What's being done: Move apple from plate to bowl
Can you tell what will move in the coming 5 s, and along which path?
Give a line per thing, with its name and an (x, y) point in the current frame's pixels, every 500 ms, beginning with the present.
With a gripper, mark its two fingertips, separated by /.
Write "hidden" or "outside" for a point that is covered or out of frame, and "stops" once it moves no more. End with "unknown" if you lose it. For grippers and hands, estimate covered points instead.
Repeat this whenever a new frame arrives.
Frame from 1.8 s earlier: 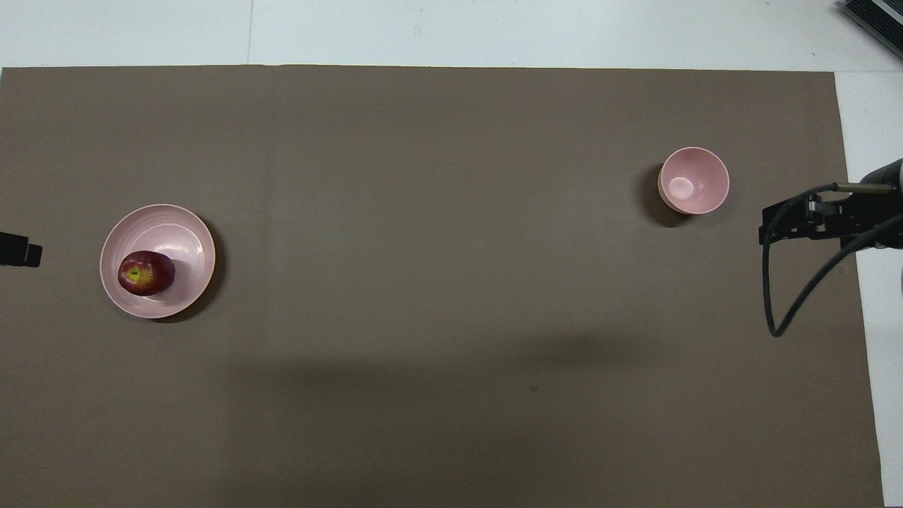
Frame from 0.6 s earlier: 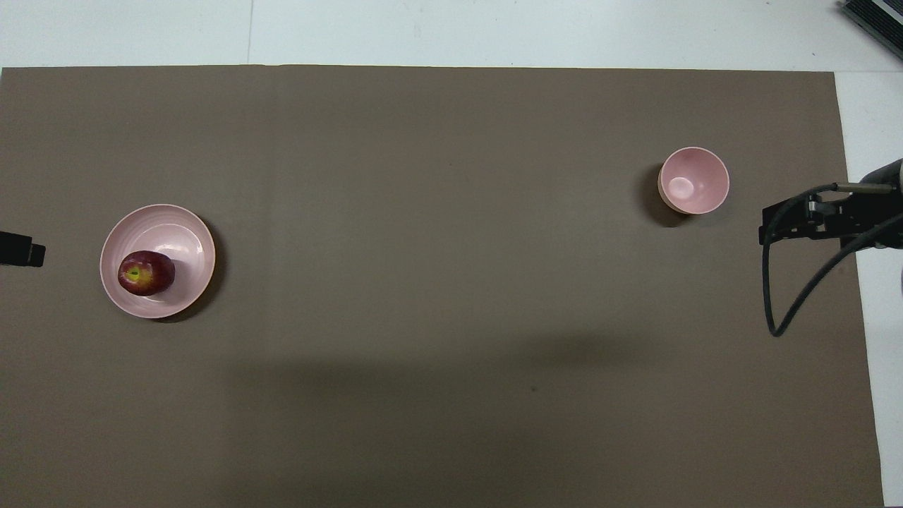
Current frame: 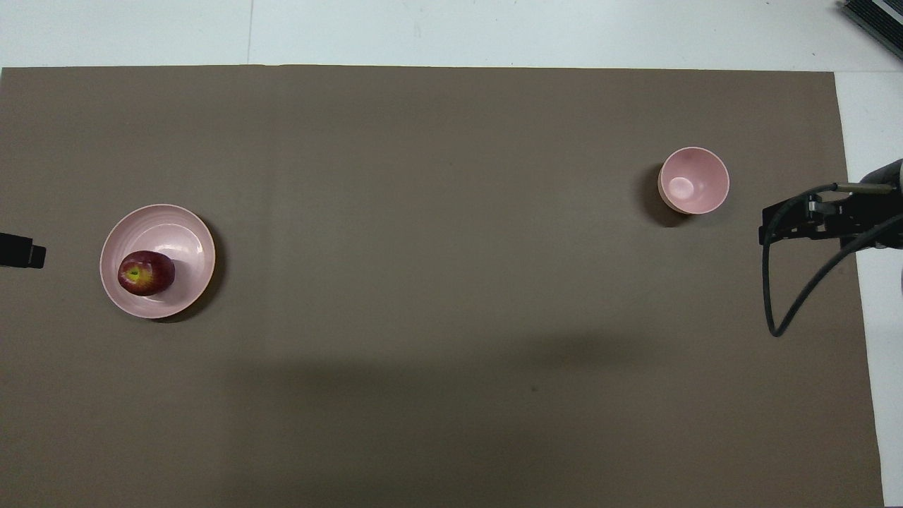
red apple: (145, 272) (145, 272) (145, 272) (145, 272) (145, 272) (144, 273) (142, 275) (150, 268) (193, 257) (265, 245) (319, 242)
robot's left gripper: (33, 257)/outside (65, 242)/outside (115, 256)/(48, 250) (144, 269)/(83, 265) (158, 264)/(103, 261) (161, 269)/(109, 267) (159, 271)/(116, 270) (156, 260)/(112, 261) (220, 249)/(185, 255) (290, 227)/(266, 242) (341, 217)/(325, 237)
robot's right gripper: (841, 244)/(764, 236) (841, 244)/(764, 236) (841, 244)/(764, 236) (841, 244)/(764, 236) (841, 244)/(764, 236) (841, 244)/(764, 236) (840, 256)/(764, 248) (759, 273)/(699, 244) (675, 286)/(632, 234) (598, 289)/(566, 226) (528, 298)/(505, 233)

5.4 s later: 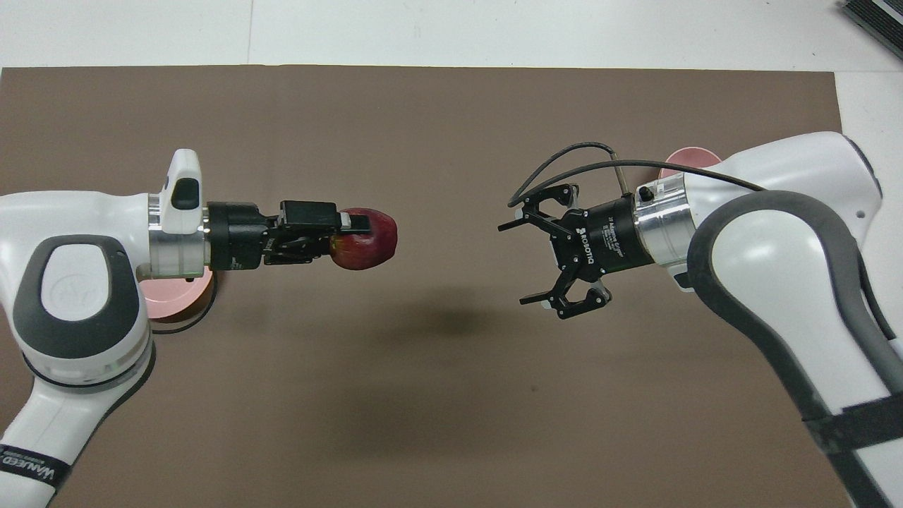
red apple: (363, 238) (432, 260) (459, 273) (461, 275) (465, 271) (472, 266) (541, 244) (573, 240) (645, 239) (707, 182) (705, 178)
robot's left gripper: (407, 236)/(385, 253) (446, 247)/(420, 264) (474, 260)/(444, 276) (473, 258)/(444, 275) (474, 260)/(440, 278) (457, 250)/(419, 270) (391, 261)/(347, 271) (275, 267)/(220, 264) (179, 218)/(108, 210) (81, 233)/outside (74, 233)/outside
robot's right gripper: (506, 290)/(493, 224) (481, 299)/(468, 234) (462, 305)/(450, 241) (460, 301)/(449, 249) (460, 300)/(449, 248) (465, 295)/(455, 244) (543, 264)/(529, 217) (639, 249)/(614, 216) (705, 207)/(670, 186) (723, 177)/(683, 164) (712, 180)/(675, 170)

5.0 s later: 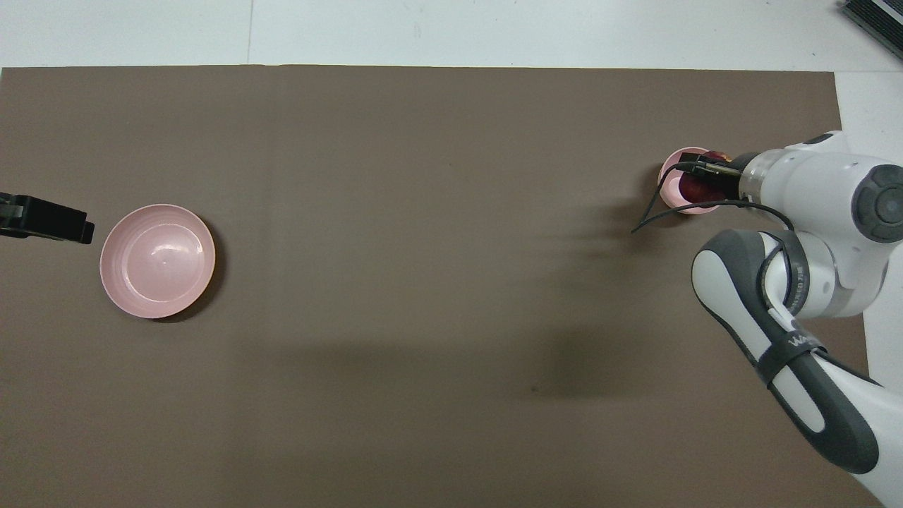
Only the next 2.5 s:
red apple: (705, 178) (690, 183) stops
robot's left gripper: (74, 234)/outside (69, 233)/outside (50, 232)/outside (48, 233)/outside (48, 233)/outside (55, 233)/outside
robot's right gripper: (712, 180)/(675, 169) (725, 174)/(678, 160) (754, 171)/(700, 161) (810, 196)/(744, 188) (860, 256)/(784, 247) (868, 251)/(790, 242)

